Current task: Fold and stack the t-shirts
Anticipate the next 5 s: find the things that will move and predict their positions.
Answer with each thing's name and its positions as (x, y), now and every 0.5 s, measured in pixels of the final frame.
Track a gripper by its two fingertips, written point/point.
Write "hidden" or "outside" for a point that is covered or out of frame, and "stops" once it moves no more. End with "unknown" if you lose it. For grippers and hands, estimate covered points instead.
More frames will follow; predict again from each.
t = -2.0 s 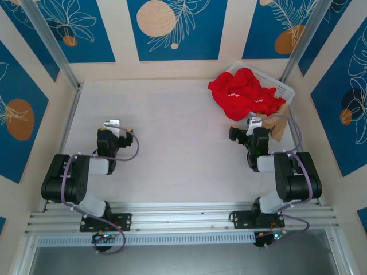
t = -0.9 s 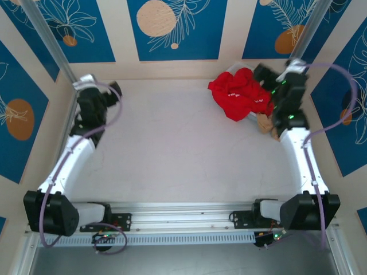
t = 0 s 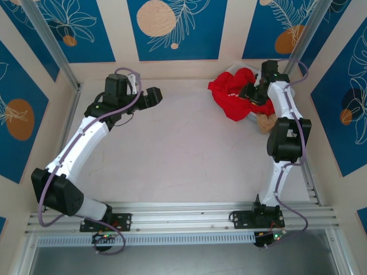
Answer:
red t-shirt: (243, 95) (243, 92) (243, 90) (235, 79) (210, 73) (174, 91) (161, 139) (177, 148) (187, 143) stops
robot's left gripper: (144, 100)/(160, 95) (144, 102)/(160, 97) (143, 101)/(157, 97) (135, 101)/(150, 96) (121, 102)/(138, 95) (108, 108)/(127, 98) (107, 123)/(125, 113) (118, 151)/(135, 144) (124, 155)/(137, 151) (137, 161)/(144, 159) (139, 144)/(139, 144)
robot's right gripper: (242, 97)/(251, 101) (244, 100)/(253, 103) (248, 95)/(248, 95) (252, 28)/(252, 28) (198, 21)/(198, 21) (167, 26)/(167, 26) (189, 132)/(189, 132) (226, 149)/(226, 150) (231, 130)/(237, 132) (229, 162)/(240, 168) (227, 156)/(230, 159)

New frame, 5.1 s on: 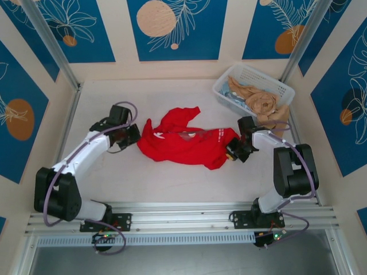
red t-shirt: (188, 142) (181, 124) (166, 104) (143, 108) (156, 127) (167, 141) (165, 138) (161, 134) stops
robot's left gripper: (137, 138)/(137, 138) (111, 89)/(111, 89) (64, 66)/(64, 66) (64, 17)/(64, 17) (104, 80)/(120, 68) (117, 158)/(129, 150) (120, 144)/(122, 142) (112, 139)/(119, 135) (118, 161)/(124, 157) (117, 163)/(122, 160) (112, 169)/(114, 168)
robot's right gripper: (229, 156)/(229, 156) (236, 110)/(236, 110) (252, 87)/(252, 87) (238, 63)/(238, 63) (211, 87)/(217, 92) (223, 146)/(229, 150) (217, 141)/(221, 144) (220, 143)/(226, 147) (214, 150)/(221, 155) (216, 153)/(217, 153) (224, 143)/(224, 143)

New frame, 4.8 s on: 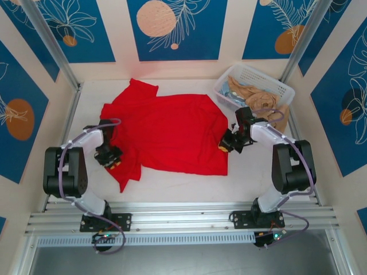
robot's left gripper: (114, 167)/(117, 165) (110, 167)/(112, 167) (108, 161)/(110, 160) (111, 162)/(113, 160) (113, 163)/(114, 162) stops
robot's right gripper: (220, 148)/(221, 148) (228, 140)/(228, 140) (228, 148)/(236, 154) (225, 159)/(229, 162) (223, 161)/(228, 165) (224, 164)/(229, 167) (226, 164)/(226, 165) (224, 163)/(229, 166) (226, 165)/(226, 165) (227, 169)/(227, 169) (229, 175)/(236, 180)

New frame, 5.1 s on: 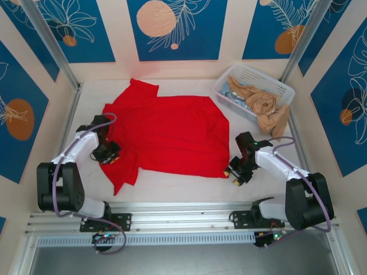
red t-shirt: (162, 136) (163, 135) (164, 134) (164, 133) (164, 128) (164, 125) (164, 123) (156, 117) (145, 110) (134, 102) (144, 119)
robot's left gripper: (114, 161)/(115, 160) (112, 159)/(115, 157) (108, 162)/(117, 156) (114, 178)/(118, 175) (109, 155)/(109, 155) (109, 139)/(110, 138) (105, 159)/(117, 154) (118, 163)/(121, 161) (105, 112)/(105, 112) (43, 80)/(43, 80) (42, 30)/(42, 30)
robot's right gripper: (228, 175)/(234, 181) (224, 175)/(228, 181) (237, 160)/(237, 160) (238, 156)/(238, 156) (238, 148)/(238, 148) (236, 139)/(236, 139) (235, 138)/(235, 138) (234, 141)/(234, 141) (230, 111)/(230, 111) (244, 78)/(244, 78) (238, 60)/(238, 60)

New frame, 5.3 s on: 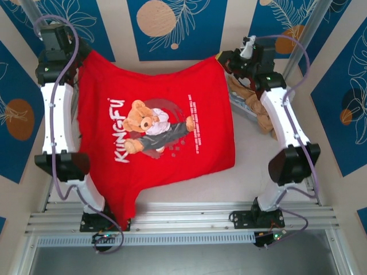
red t-shirt: (153, 131) (140, 82) (142, 105) (145, 123) (154, 130) (143, 128) (132, 117) (135, 65) (142, 94) (151, 125) (156, 132)
robot's left gripper: (81, 44)/(81, 44) (29, 10)/(29, 10) (102, 151)/(102, 151) (114, 177)/(114, 177) (103, 174)/(103, 174) (25, 95)/(25, 95) (68, 46)/(68, 46) (28, 8)/(28, 8) (87, 132)/(87, 132) (108, 174)/(108, 174) (106, 185)/(106, 185)
robot's right gripper: (218, 57)/(218, 57) (231, 16)/(232, 16) (215, 108)/(215, 108) (223, 132)/(223, 132) (228, 156)/(228, 156) (233, 96)/(233, 96) (215, 75)/(215, 75) (226, 35)/(226, 35) (222, 99)/(222, 99) (226, 136)/(226, 136) (232, 161)/(232, 161)

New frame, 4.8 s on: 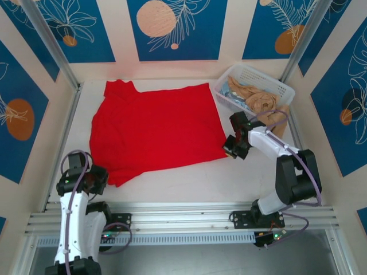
red t-shirt: (154, 128) (158, 136) (159, 136) (159, 131) (158, 129) stops
robot's left gripper: (107, 178)/(107, 178) (100, 188)/(100, 188) (102, 175)/(102, 175) (101, 151)/(101, 151) (101, 142)/(101, 142) (104, 134)/(104, 134) (95, 128)/(109, 122) (88, 172)/(96, 162) (97, 170)/(101, 161) (94, 161)/(94, 161) (90, 162)/(90, 162)
robot's right gripper: (230, 154)/(230, 154) (235, 166)/(235, 166) (235, 170)/(236, 170) (231, 152)/(231, 152) (227, 140)/(227, 140) (225, 132)/(225, 132) (222, 124)/(230, 129) (228, 151)/(236, 157) (228, 147)/(235, 153) (228, 147)/(228, 147) (231, 155)/(231, 155)

